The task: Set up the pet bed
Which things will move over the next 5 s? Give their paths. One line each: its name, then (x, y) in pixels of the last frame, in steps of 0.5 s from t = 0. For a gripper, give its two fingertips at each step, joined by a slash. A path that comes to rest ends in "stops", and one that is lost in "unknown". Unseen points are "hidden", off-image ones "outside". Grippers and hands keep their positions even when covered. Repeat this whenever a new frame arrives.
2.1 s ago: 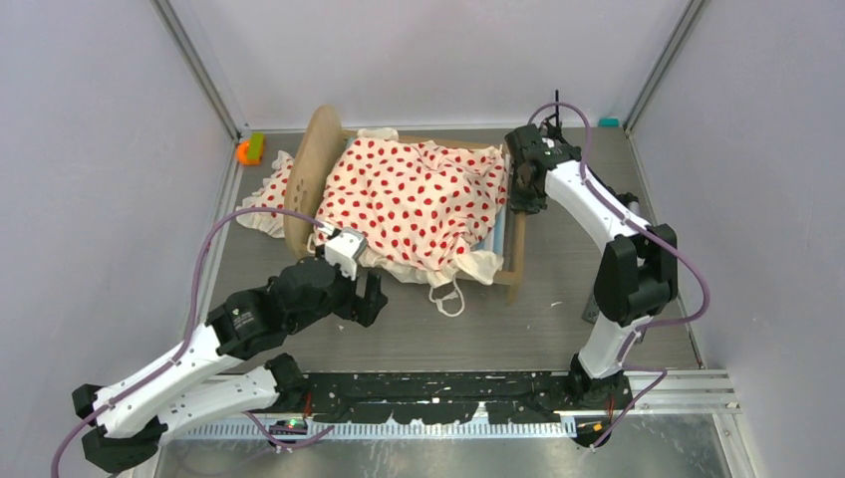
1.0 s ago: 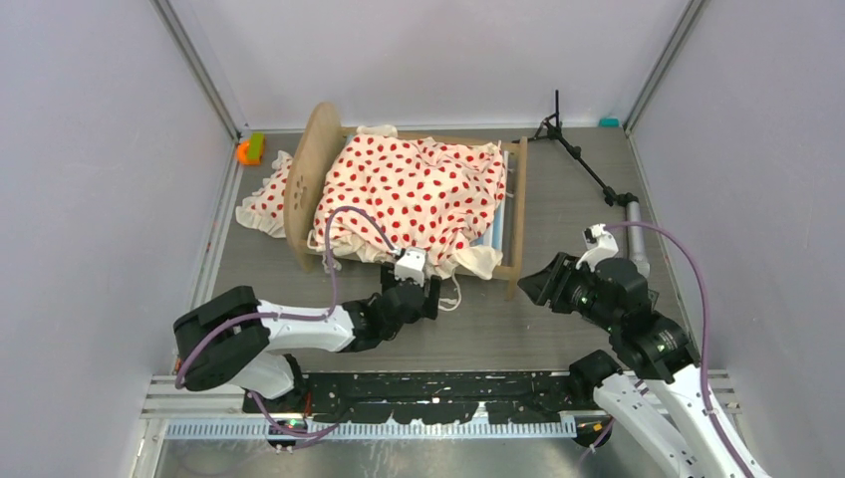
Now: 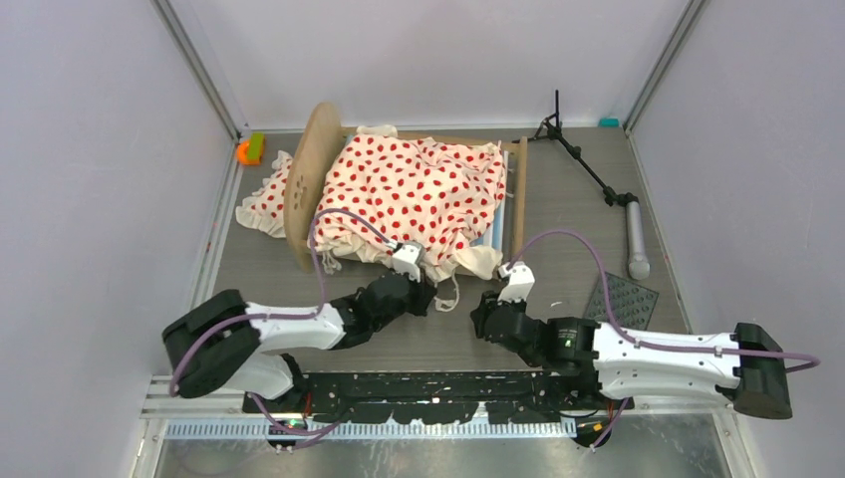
robot's left gripper: (434, 287)/(435, 288) (426, 298)/(426, 298) (409, 298)/(410, 299) (409, 301)/(410, 301) (427, 305)/(428, 306) (470, 311)/(471, 312) (491, 315)/(491, 315) (443, 322)/(464, 326) (396, 305)/(419, 308) (381, 312)/(405, 316) (395, 311)/(420, 321)
robot's right gripper: (474, 313)/(488, 311) (448, 312)/(468, 311) (434, 299)/(455, 303) (448, 293)/(449, 293) (472, 291)/(472, 291) (496, 298)/(496, 298) (519, 297)/(519, 297) (499, 304)/(499, 304) (465, 309)/(465, 309) (474, 305)/(476, 306) (472, 304)/(490, 308)

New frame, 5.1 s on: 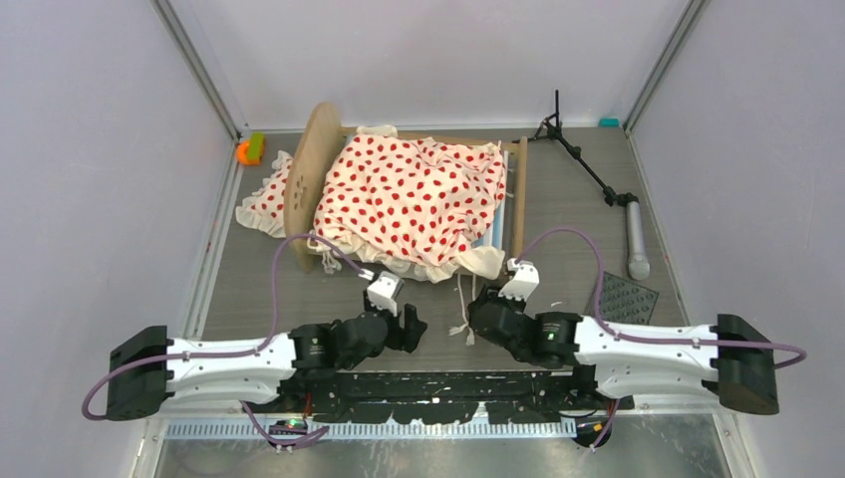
robot's left gripper: (402, 312)/(426, 323) (440, 318)/(460, 337) (452, 320)/(463, 333) (454, 318)/(454, 318) (442, 306)/(451, 314) (440, 302)/(449, 314) (445, 324)/(446, 336) (478, 320)/(472, 333) (479, 315)/(470, 326) (476, 327)/(466, 337) (473, 328)/(463, 336)
robot's right gripper: (471, 306)/(488, 308) (478, 316)/(495, 317) (483, 320)/(499, 321) (488, 320)/(503, 322) (488, 321)/(504, 323) (505, 303)/(522, 306) (550, 214)/(568, 226) (568, 201)/(578, 215) (563, 206)/(572, 221) stops

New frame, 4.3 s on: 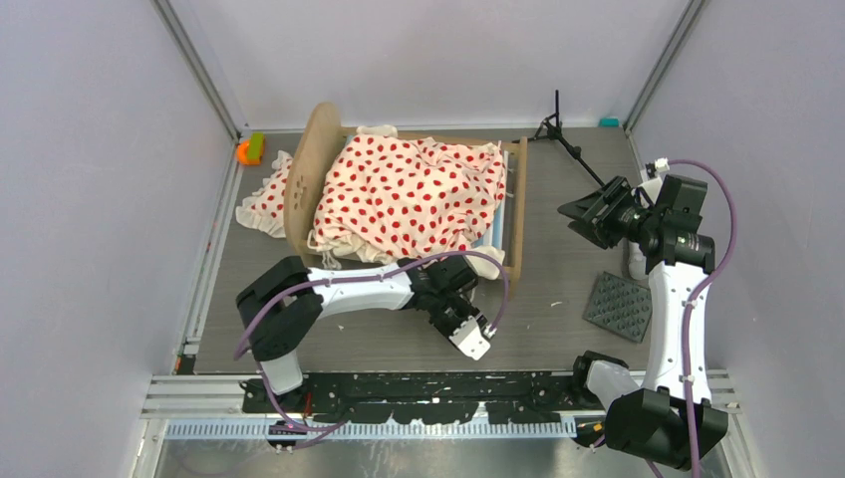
robot's left gripper: (471, 327)/(462, 337) (476, 326)/(466, 335) (474, 327)/(464, 334) (473, 327)/(467, 331) (468, 332)/(468, 333) (468, 337)/(468, 338) (474, 320)/(474, 321) (467, 316)/(467, 316) (456, 307)/(457, 308) (451, 297)/(452, 297) (456, 279)/(457, 279)
robot's right gripper: (561, 209)/(570, 223) (560, 210)/(569, 224) (560, 211)/(569, 225) (559, 211)/(569, 225) (559, 211)/(568, 225) (561, 223)/(571, 237) (540, 235)/(552, 241) (498, 260)/(509, 259) (486, 290)/(496, 288) stops

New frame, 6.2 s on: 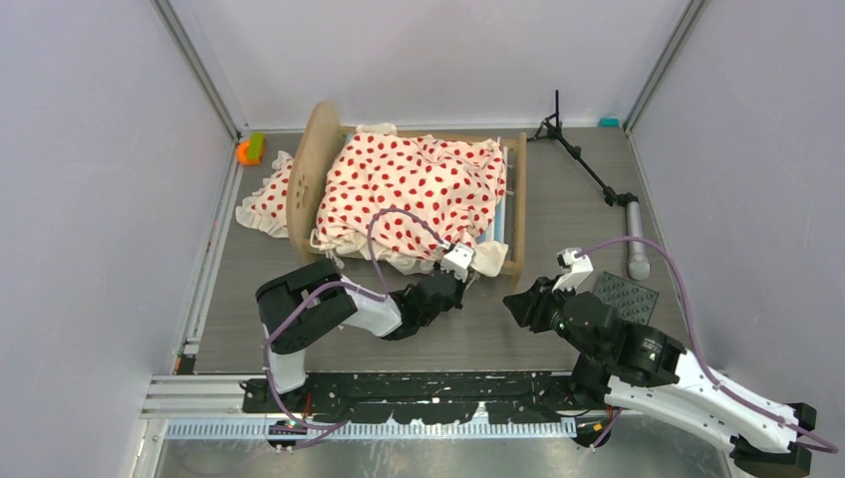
robot's left gripper: (465, 276)/(466, 276) (478, 294)/(478, 295) (480, 296)/(480, 296) (480, 296)/(481, 297) (481, 297)/(482, 298) (483, 300)/(484, 301) (483, 299)/(485, 303) (467, 289)/(478, 300) (454, 280)/(466, 290) (445, 266)/(458, 276) (451, 266)/(466, 273)
robot's right gripper: (505, 299)/(514, 298) (509, 300)/(519, 300) (505, 308)/(515, 316) (494, 301)/(502, 313) (493, 294)/(499, 308) (490, 287)/(495, 300) (489, 295)/(490, 296) stops

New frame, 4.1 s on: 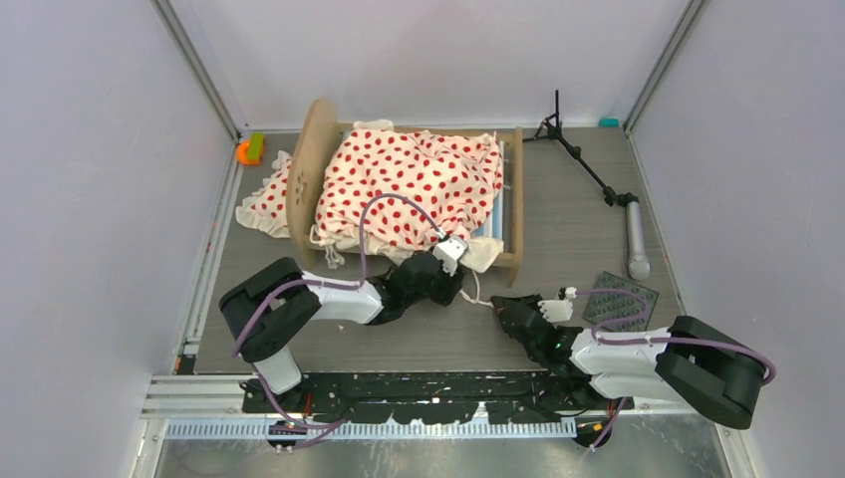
robot's left gripper: (448, 273)/(460, 283) (446, 266)/(459, 276) (448, 266)/(462, 270) (437, 267)/(454, 267) (443, 272)/(459, 271) (447, 270)/(462, 269) (452, 271)/(455, 271) (440, 277)/(441, 277) (414, 268)/(415, 268) (407, 270)/(408, 270) (393, 266)/(394, 266)
robot's right gripper: (495, 299)/(495, 299) (494, 299)/(494, 299) (492, 298)/(492, 298) (490, 296)/(490, 296) (490, 296)/(490, 296) (491, 297)/(491, 297) (491, 297)/(491, 297) (492, 298)/(492, 298) (496, 283)/(496, 283) (543, 252)/(543, 252) (555, 238)/(555, 238)

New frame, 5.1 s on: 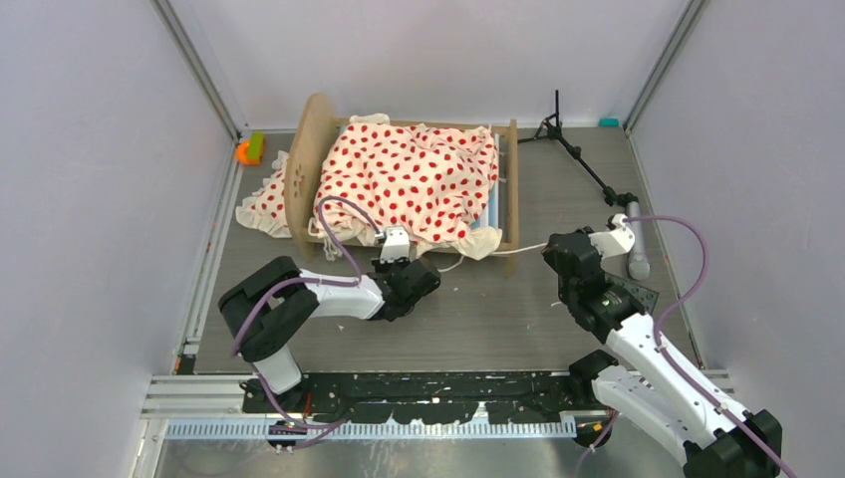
wooden pet bed frame: (401, 185) (401, 185) (401, 185) (401, 185) (401, 185) (401, 185) (401, 185) (403, 185) (417, 190) (445, 212) (463, 231)
large red-dotted cushion with ties: (405, 186) (405, 186) (407, 187) (409, 188) (415, 188) (421, 189) (422, 189) (424, 189) (433, 193) (460, 216) (481, 235)
robot's left gripper: (387, 268)/(388, 268) (383, 270)/(386, 269) (338, 228)/(363, 226) (323, 222)/(348, 220) (324, 225)/(349, 223) (325, 229)/(353, 227) (280, 183)/(313, 176) (280, 174)/(308, 171) (309, 187)/(312, 187) (341, 224)/(345, 224) (320, 223)/(356, 221)
robot's right gripper: (556, 237)/(556, 237) (539, 216)/(557, 227) (453, 206)/(477, 210) (449, 220)/(470, 225) (475, 216)/(476, 216) (491, 211)/(506, 211) (488, 189)/(515, 192) (493, 212)/(520, 213) (502, 223)/(528, 225) (488, 240)/(510, 241) (409, 270)/(438, 261)

